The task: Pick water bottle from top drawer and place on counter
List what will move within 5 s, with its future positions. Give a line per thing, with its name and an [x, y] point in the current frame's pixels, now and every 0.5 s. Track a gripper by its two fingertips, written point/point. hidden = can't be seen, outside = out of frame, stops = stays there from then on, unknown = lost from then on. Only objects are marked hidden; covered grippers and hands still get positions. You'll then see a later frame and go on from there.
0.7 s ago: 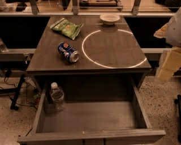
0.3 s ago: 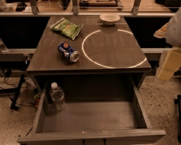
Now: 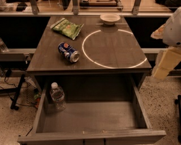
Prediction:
clear plastic water bottle: [58, 97] [58, 97] [58, 97] [58, 97] [58, 97] [58, 97] [58, 97] [58, 98] [58, 99] [64, 98] [81, 92]
robot gripper with yellow fingers: [154, 80]/[152, 36] [123, 97]/[123, 57] [103, 108]/[107, 70] [89, 116]/[96, 79] [75, 124]/[85, 88] [66, 119]/[77, 87] [57, 114]/[70, 86] [56, 111]/[66, 90] [54, 107]/[61, 94] [59, 104]/[64, 96] [76, 99]/[82, 91]

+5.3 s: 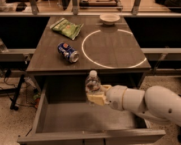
clear plastic water bottle: [93, 89] [93, 85] [96, 63] [100, 36] [104, 16] [108, 22] [110, 27] [112, 33] [112, 35] stops
robot gripper with yellow fingers: [88, 96]/[93, 88] [88, 92]/[93, 85] [91, 72]/[97, 63] [96, 46]/[102, 36] [100, 25]/[106, 15] [103, 29]/[109, 22] [105, 35]/[111, 29] [107, 42]/[113, 35] [106, 52]/[119, 35] [115, 50]/[132, 26] [130, 38]/[154, 5]

